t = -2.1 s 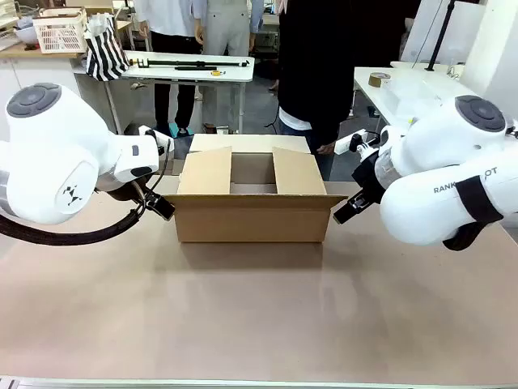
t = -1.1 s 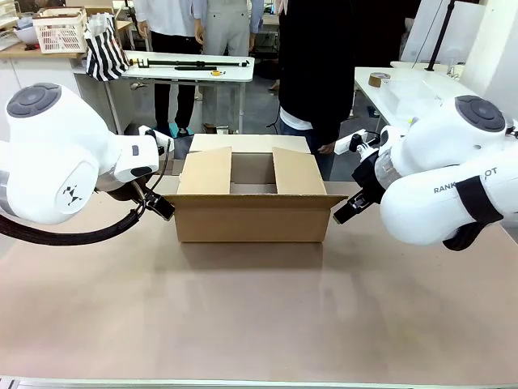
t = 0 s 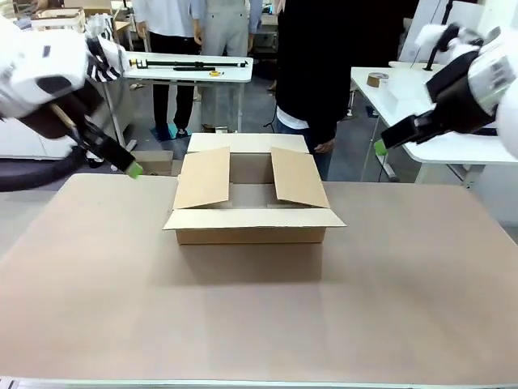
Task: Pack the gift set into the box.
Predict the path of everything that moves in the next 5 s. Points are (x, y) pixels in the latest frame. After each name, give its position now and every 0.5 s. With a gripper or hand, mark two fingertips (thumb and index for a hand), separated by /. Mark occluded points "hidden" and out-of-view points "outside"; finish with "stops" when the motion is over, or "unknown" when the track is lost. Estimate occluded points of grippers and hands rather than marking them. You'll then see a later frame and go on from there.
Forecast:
hand on the left: (318, 146)/(314, 151) (320, 145)/(316, 150) (318, 144)/(315, 149) (407, 99)/(410, 111) outside outside outside outside (401, 111)/(397, 123) (388, 111)/(384, 123) (381, 111)/(377, 123)
robot's left gripper: (139, 174)/(110, 152) (173, 144)/(140, 128) (234, 149)/(198, 149) (237, 132)/(205, 137) (120, 74)/(125, 114) (134, 84)/(133, 121) (143, 84)/(135, 118) (232, 120)/(198, 136) (244, 146)/(211, 158) (241, 163)/(204, 168) (239, 180)/(202, 176)
robot's right gripper: (415, 143)/(379, 151) (364, 127)/(327, 125) (300, 141)/(264, 139) (315, 137)/(280, 125) (316, 136)/(282, 124) (321, 135)/(288, 117) (317, 142)/(283, 128) (316, 137)/(282, 125) stops

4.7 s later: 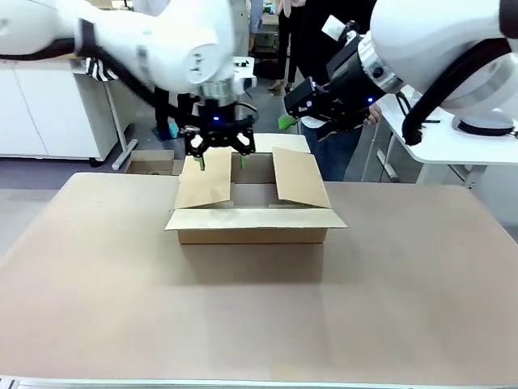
gray CAMPUS visor: (483, 122) (483, 122) (483, 122) (483, 122) (483, 122) (483, 122) (483, 122) (483, 122) (484, 121) (480, 115) (474, 108)
hand on the left: (380, 111)/(376, 123) (382, 111)/(377, 123) (387, 109)/(382, 122) (394, 108)/(389, 119) outside outside outside outside (478, 108)/(474, 122) (472, 110)/(469, 122) (465, 112)/(461, 122)
robot's left gripper: (243, 168)/(206, 169) (235, 185)/(200, 179) (228, 193)/(193, 186) (204, 169)/(165, 162) (180, 159)/(138, 160) (158, 166)/(118, 180) (145, 179)/(109, 200) (149, 175)/(112, 194) stops
robot's right gripper: (316, 137)/(282, 125) (316, 137)/(282, 125) (316, 137)/(282, 125) (316, 137)/(282, 125) (316, 137)/(282, 125) (316, 137)/(282, 125) (316, 137)/(282, 125) (316, 142)/(279, 134) (289, 156)/(252, 163) (282, 165)/(247, 177) (302, 174)/(269, 188)

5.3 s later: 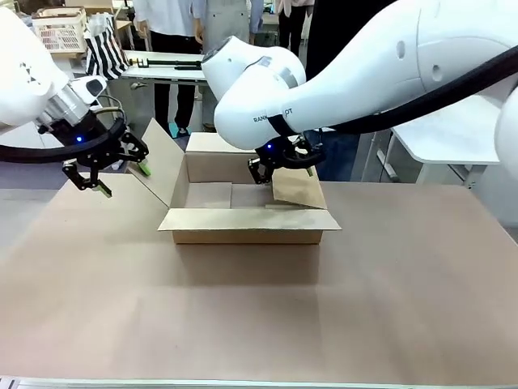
white plastic gift basket: hidden hidden (411, 99) (411, 99) (411, 99) hidden (409, 99) hidden hidden (360, 96) (289, 93)
gray CAMPUS visor: hidden hidden hidden hidden (409, 91) hidden hidden hidden hidden (353, 86) (278, 85)
white digital clock: hidden hidden hidden hidden hidden hidden hidden hidden hidden (358, 99) (270, 98)
hand on the left: outside outside outside outside outside (325, 139)/(320, 148) outside outside outside (339, 87)/(339, 98) (246, 84)/(245, 92)
hand on the right: outside outside outside outside outside outside outside outside outside (375, 74)/(380, 80) (325, 83)/(332, 88)
robot's right gripper: (310, 175)/(277, 188) (343, 150)/(306, 161) (368, 174)/(328, 179) (363, 166)/(323, 174) (388, 153)/(348, 153) (371, 186)/(340, 175) (365, 194)/(337, 178) stops

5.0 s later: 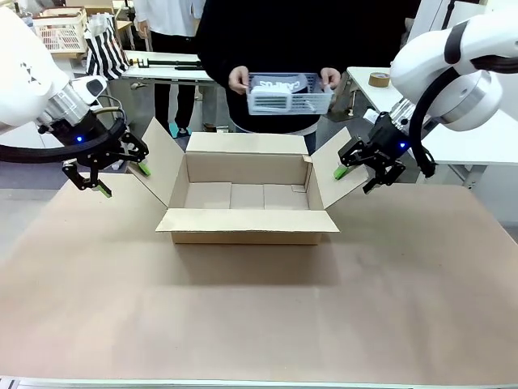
white plastic gift basket: (289, 93) (268, 131) (247, 169) (246, 188) (247, 192) stops
gray CAMPUS visor: (278, 85) (261, 122) (243, 160) (240, 185) (241, 189) stops
white digital clock: (270, 98) (246, 138) (221, 177) (222, 201) (223, 205) stops
hand on the left: (246, 84)/(245, 92) (218, 119)/(214, 126) (190, 154)/(182, 161) (203, 152)/(196, 165) (231, 87)/(227, 104) outside outside outside outside outside (176, 164)/(166, 171)
hand on the right: (325, 83)/(332, 88) (314, 120)/(322, 125) (302, 157)/(312, 161) (295, 157)/(304, 167) (287, 106)/(294, 111) outside outside outside outside (317, 167)/(320, 177) (319, 166)/(331, 173)
robot's left gripper: (148, 175)/(111, 194) (148, 175)/(111, 194) (148, 175)/(111, 194) (148, 175)/(111, 194) (148, 175)/(111, 194) (148, 175)/(111, 194) (148, 175)/(111, 194) (148, 175)/(111, 194) (148, 171)/(111, 191) (48, 65)/(41, 114) outside/(3, 94)
robot's right gripper: (364, 193)/(336, 178) (364, 193)/(336, 178) (364, 193)/(336, 178) (364, 193)/(336, 178) (364, 193)/(336, 178) (364, 193)/(336, 178) (364, 193)/(336, 178) (364, 193)/(336, 178) (362, 179)/(336, 161) (473, 87)/(492, 24) (494, 112)/outside

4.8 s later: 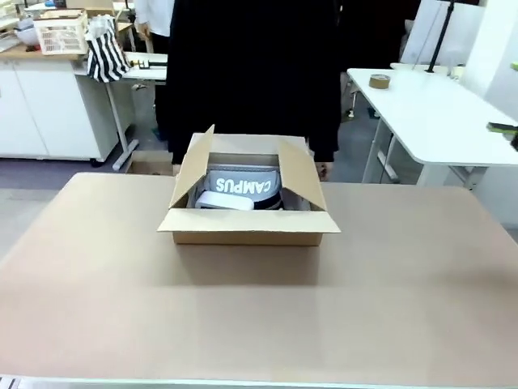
brown cardboard box: (248, 191) (248, 191) (248, 188) (248, 188) (247, 193) (247, 198) (247, 200) (252, 210) (254, 214) (251, 215) (254, 227)
hand on the left: (178, 168)/(176, 175) (172, 159)/(151, 164) (187, 160)/(174, 165) (194, 161)/(188, 167) (188, 162)/(187, 173) (182, 163)/(187, 178) (215, 182)/(203, 214) (215, 170)/(190, 197) (219, 158)/(194, 178) (226, 153)/(214, 168) (228, 160)/(216, 176)
hand on the right: (319, 169)/(322, 179) (318, 160)/(344, 163) (305, 162)/(318, 166) (297, 162)/(304, 168) (295, 161)/(309, 168) (294, 160)/(315, 168) (291, 156)/(318, 171) (289, 177)/(312, 185) (281, 174)/(300, 182) (273, 155)/(288, 168) (277, 162)/(292, 178)
robot's left gripper: outside outside/(9, 101) outside/(3, 99) stops
robot's right gripper: (490, 121)/(516, 61) (502, 100)/outside (501, 103)/outside stops

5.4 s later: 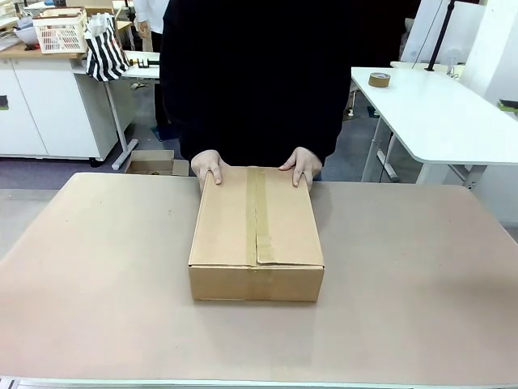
robot's left gripper: outside/(4, 98) outside/(4, 98) (31, 70)/(24, 103) (181, 84)/(162, 75) (225, 124)/(212, 108) (239, 171)/(247, 144) (226, 220)/(237, 194) (213, 244)/(226, 213) (212, 249)/(221, 217) (217, 252)/(225, 221) (218, 252)/(226, 221)
robot's right gripper: (501, 103)/outside (501, 103)/outside (465, 113)/(488, 59) (350, 103)/(350, 91) (340, 97)/(329, 101) (288, 143)/(296, 166) (296, 181)/(304, 210) (289, 195)/(298, 222) (288, 203)/(294, 228) (289, 209)/(294, 234) (289, 208)/(294, 233)

